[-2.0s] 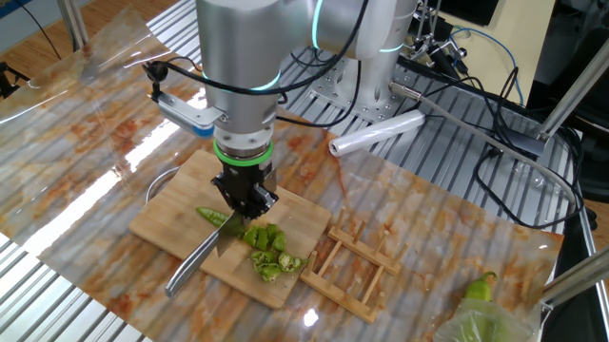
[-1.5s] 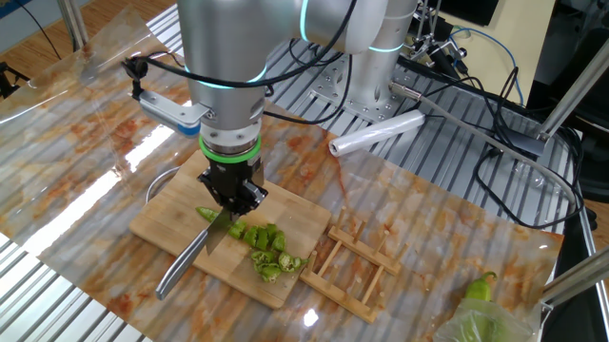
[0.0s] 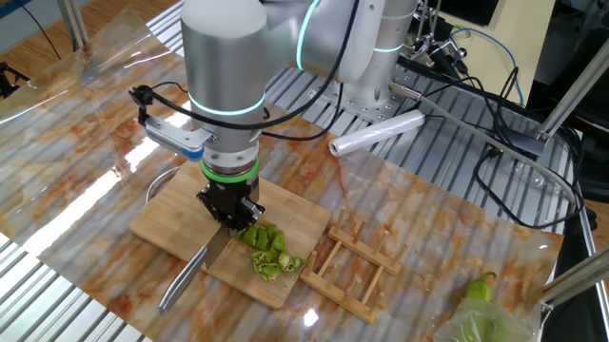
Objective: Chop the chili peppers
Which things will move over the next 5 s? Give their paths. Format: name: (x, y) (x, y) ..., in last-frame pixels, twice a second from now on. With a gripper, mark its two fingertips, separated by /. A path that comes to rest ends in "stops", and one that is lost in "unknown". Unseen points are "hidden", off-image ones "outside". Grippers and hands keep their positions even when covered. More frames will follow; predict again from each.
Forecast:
steel cleaver knife: (216, 244) (218, 242) (220, 240) (222, 238) (222, 238) (221, 241) (221, 242) (221, 240) (220, 233) (215, 228) (214, 229)
gripper: (232, 234)/(231, 234) (234, 230)/(234, 230) (232, 234)/(232, 234) (239, 231)/(238, 230) (238, 232)/(237, 232) (237, 235)/(237, 234) (240, 233)/(240, 233) (241, 229)/(240, 229) (240, 222)/(239, 221) (233, 218)/(232, 217) (231, 217)/(230, 217)

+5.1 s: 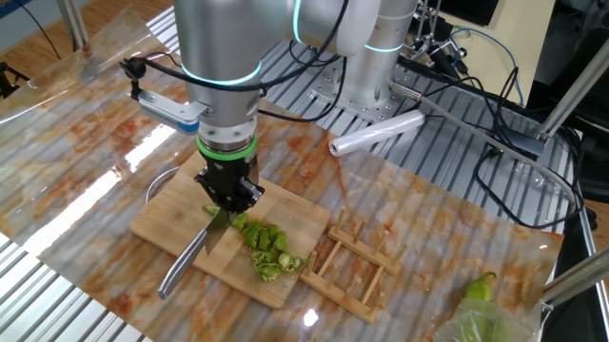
steel cleaver knife: (214, 229) (218, 240) (219, 238) (220, 238) (222, 239) (223, 241) (224, 243) (224, 244) (224, 244) (220, 239) (217, 237)
gripper: (231, 218)/(231, 218) (233, 230)/(233, 229) (233, 229)/(233, 229) (241, 231)/(240, 231) (242, 232)/(242, 232) (241, 230)/(240, 230) (239, 234)/(238, 233) (239, 233)/(239, 232) (240, 232)/(239, 232) (238, 227)/(237, 227) (235, 225)/(234, 225)

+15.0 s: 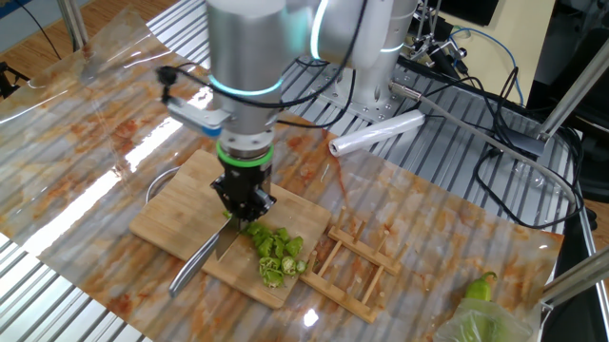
steel cleaver knife: (226, 235) (224, 235) (222, 235) (220, 231) (218, 226) (216, 224) (215, 225) (217, 231) stops
gripper: (244, 225)/(244, 225) (239, 230)/(239, 229) (241, 224)/(240, 224) (239, 218)/(238, 218) (235, 216)/(235, 216) (232, 214)/(232, 214) (232, 213)/(231, 213) (234, 221)/(234, 221) stops

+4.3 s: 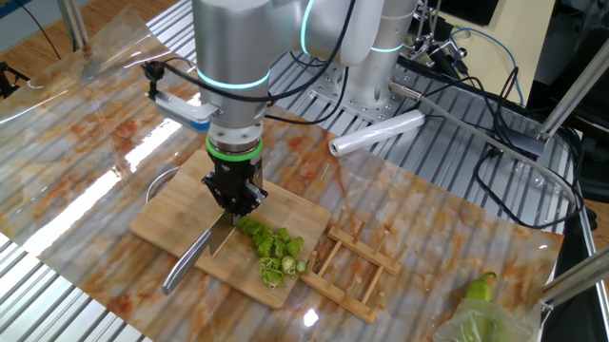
steel cleaver knife: (219, 230) (219, 231) (220, 232) (219, 231) (218, 225) (216, 221) (212, 219) (212, 222) stops
gripper: (235, 222)/(235, 221) (235, 223)/(235, 222) (235, 225)/(235, 225) (236, 223)/(235, 222) (235, 217)/(234, 217) (231, 212)/(230, 212) (229, 211)/(228, 210) (228, 212)/(228, 212) (229, 219)/(229, 219) stops

